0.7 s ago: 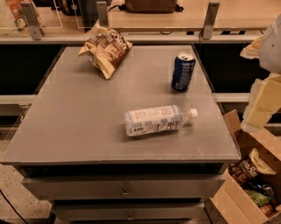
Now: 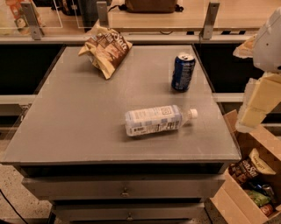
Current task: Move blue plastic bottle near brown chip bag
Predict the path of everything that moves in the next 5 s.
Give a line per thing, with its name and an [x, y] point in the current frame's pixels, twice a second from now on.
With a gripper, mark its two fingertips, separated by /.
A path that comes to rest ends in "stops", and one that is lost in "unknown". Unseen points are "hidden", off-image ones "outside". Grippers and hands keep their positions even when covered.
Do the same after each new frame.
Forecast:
clear plastic bottle with blue label: [159, 121] [159, 121] [159, 121] [159, 121] [159, 122] [159, 122] [159, 116] [144, 97] [131, 72] [127, 42] [134, 27]
robot gripper with yellow fingers: [241, 130]/[234, 53] [209, 136]/[201, 68] [177, 143]/[167, 82] [166, 149]/[160, 95] [160, 147]/[158, 107] [158, 140]/[159, 116] [158, 133]/[159, 112] [144, 115]/[145, 93] [133, 90]/[134, 70] [129, 60]/[130, 43] [136, 45]/[137, 28]

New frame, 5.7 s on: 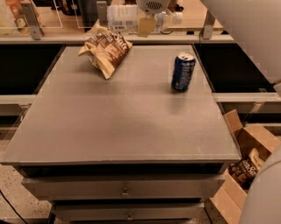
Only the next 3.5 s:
clear plastic bottle with blue label: [142, 19] [140, 23] [137, 26] [131, 42] [128, 55] [128, 64] [128, 68] [128, 73]
robot gripper with yellow fingers: [143, 36]/[144, 21] [140, 39]/[141, 24] [138, 42]/[138, 28] [132, 57]/[131, 42] [130, 69]/[129, 55] [131, 76]/[130, 61] [133, 77]/[132, 56] [136, 77]/[134, 51]

